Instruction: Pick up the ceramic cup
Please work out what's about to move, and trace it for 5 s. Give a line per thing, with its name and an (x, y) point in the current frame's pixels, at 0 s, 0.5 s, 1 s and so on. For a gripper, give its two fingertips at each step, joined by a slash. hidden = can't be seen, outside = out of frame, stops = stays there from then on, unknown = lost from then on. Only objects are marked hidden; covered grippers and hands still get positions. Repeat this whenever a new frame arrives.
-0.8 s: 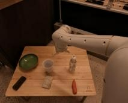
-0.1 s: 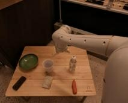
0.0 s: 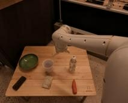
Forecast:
robot's right gripper: (54, 56)/(67, 52) (54, 56)/(67, 52) (54, 56)/(67, 52) (54, 56)/(67, 52) (54, 56)/(67, 52) (53, 56)/(67, 52) (52, 57)/(65, 53) (50, 58)/(63, 54) (50, 60)/(63, 56) (49, 62)/(62, 57) (49, 63)/(62, 59)

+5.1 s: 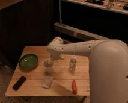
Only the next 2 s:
white cup: (48, 66) (49, 66) (53, 65) (53, 64) (53, 63)
robot's right gripper: (49, 63)/(61, 59) (52, 64)/(59, 62) (55, 65)/(57, 64) (56, 62)/(57, 62) (56, 62)/(57, 61)

